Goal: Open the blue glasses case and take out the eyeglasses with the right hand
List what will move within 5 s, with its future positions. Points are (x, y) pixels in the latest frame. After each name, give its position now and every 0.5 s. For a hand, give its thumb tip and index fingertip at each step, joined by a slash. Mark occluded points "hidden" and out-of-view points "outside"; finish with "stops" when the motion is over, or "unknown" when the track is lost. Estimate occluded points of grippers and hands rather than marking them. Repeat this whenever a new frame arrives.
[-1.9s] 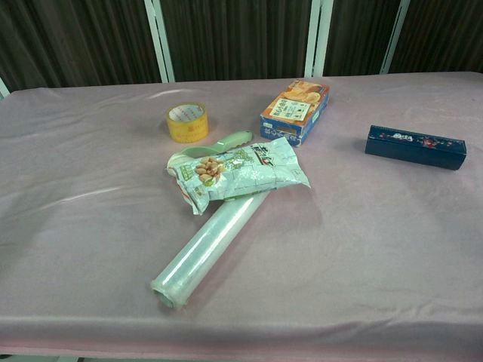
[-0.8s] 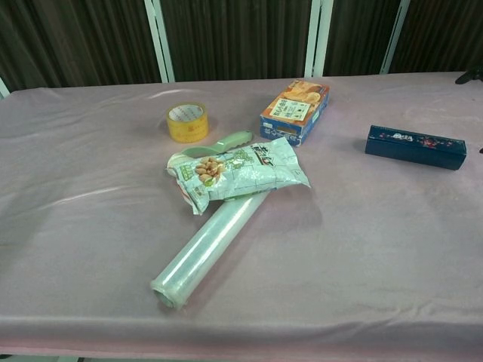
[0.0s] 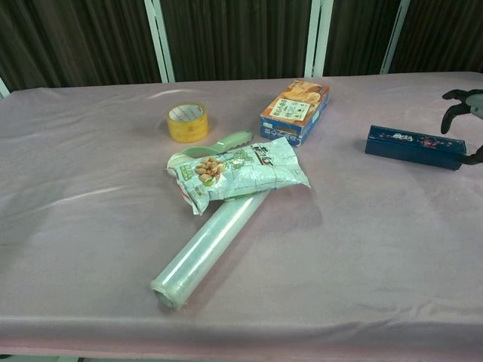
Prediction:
blue glasses case: (416, 147) (416, 147) (417, 145) (417, 141) (417, 141) (417, 143) (417, 143) (385, 149) (356, 169) (372, 210) (417, 220)
wire-framed eyeglasses: hidden hidden hidden hidden hidden hidden hidden hidden hidden (385, 197) (413, 198)
right robot hand: (457, 158)/(444, 132) (453, 157)/(442, 140) (458, 142)/(450, 135) (474, 119)/(467, 111) (457, 117)/(446, 97) (427, 133)/(412, 112) (403, 141)/(390, 131) (386, 161)/(371, 150) (394, 195)/(371, 180) (458, 237)/(425, 215) (481, 227)/(471, 202)

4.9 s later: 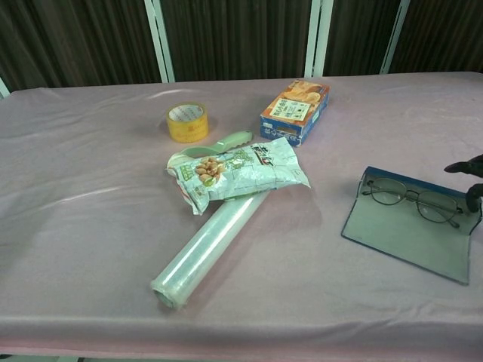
blue glasses case: (414, 222) (429, 210) (429, 210) (430, 210) (430, 212) (430, 212) (426, 199) (423, 192) (420, 186) (434, 173) (440, 169)
wire-framed eyeglasses: (412, 200) (416, 189) (416, 189) (416, 190) (418, 192) (419, 192) (412, 178) (415, 178) (418, 199) (420, 243) (419, 244)
right robot hand: (481, 238)/(474, 210) (481, 186)/(461, 166) (454, 181)/(434, 164) (430, 178)/(414, 164) (426, 179)/(418, 172) (426, 179)/(419, 172) (420, 164)/(414, 158) (418, 156)/(411, 147) (417, 150)/(410, 138) (435, 139)/(428, 127) (442, 153)/(421, 120)

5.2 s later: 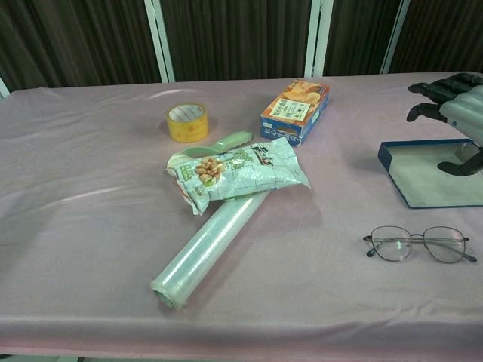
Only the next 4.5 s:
wire-framed eyeglasses: (419, 244) (419, 244) (419, 244) (419, 244) (424, 247) (403, 241) (318, 253) (273, 269) stops
right robot hand: (438, 166)/(409, 120) (451, 212)/(432, 192) (432, 238)/(418, 223) (422, 243)/(417, 237) (422, 244)/(422, 241) (402, 238)/(402, 233) (316, 251)/(318, 247) (277, 262)/(266, 241) (354, 240)/(310, 178) (457, 214)/(396, 127)

